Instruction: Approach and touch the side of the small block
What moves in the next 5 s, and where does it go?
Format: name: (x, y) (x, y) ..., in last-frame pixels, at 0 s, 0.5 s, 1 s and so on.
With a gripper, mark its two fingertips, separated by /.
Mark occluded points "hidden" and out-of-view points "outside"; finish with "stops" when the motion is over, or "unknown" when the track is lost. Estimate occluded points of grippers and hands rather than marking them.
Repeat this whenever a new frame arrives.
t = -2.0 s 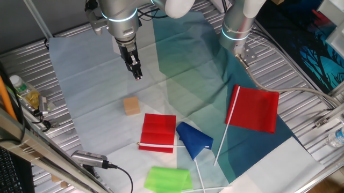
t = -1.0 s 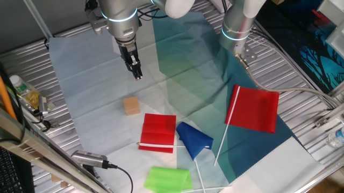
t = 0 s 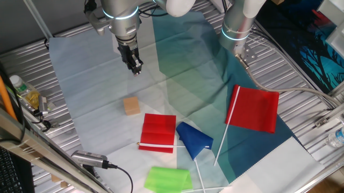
gripper: (136, 77)/(130, 69) (133, 73)/(133, 73) (133, 73)/(133, 73) (132, 72)/(132, 72) (124, 70)/(124, 70) (116, 70)/(116, 70) (111, 65)/(111, 65) (111, 65)/(111, 65) (109, 63)/(109, 63) stops

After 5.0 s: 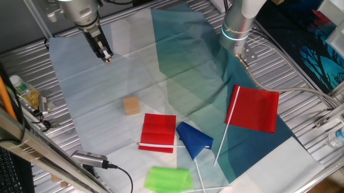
gripper: (108, 64)/(108, 64) (109, 63)/(109, 63) (109, 65)/(109, 65) (110, 70)/(110, 70) (115, 81)/(115, 81) (120, 85)/(120, 85) stops

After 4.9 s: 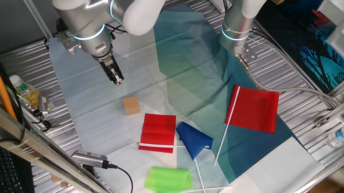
gripper: (119, 85)/(119, 85) (120, 85)/(120, 85) (119, 87)/(119, 87) (122, 92)/(122, 92) (125, 96)/(125, 96) (125, 99)/(125, 99) (126, 101)/(126, 101) (126, 101)/(126, 101) (127, 99)/(127, 99) (125, 98)/(125, 98) (117, 102)/(117, 102)

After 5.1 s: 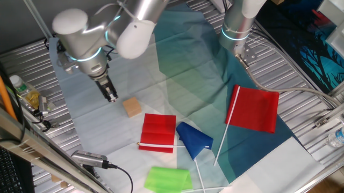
gripper: (115, 103)/(115, 103) (111, 109)/(111, 109) (114, 110)/(114, 110) (121, 110)/(121, 110) (123, 111)/(123, 111) (123, 111)/(123, 111) (124, 110)/(124, 110) (123, 110)/(123, 110) (119, 111)/(119, 111) (116, 110)/(116, 110) (116, 113)/(116, 113)

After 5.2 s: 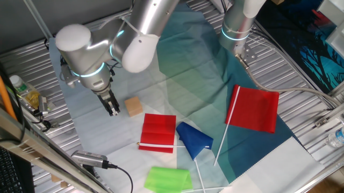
gripper: (117, 115)/(117, 115) (121, 122)/(121, 122) (125, 122)/(125, 122) (131, 120)/(131, 120) (135, 118)/(135, 118) stops

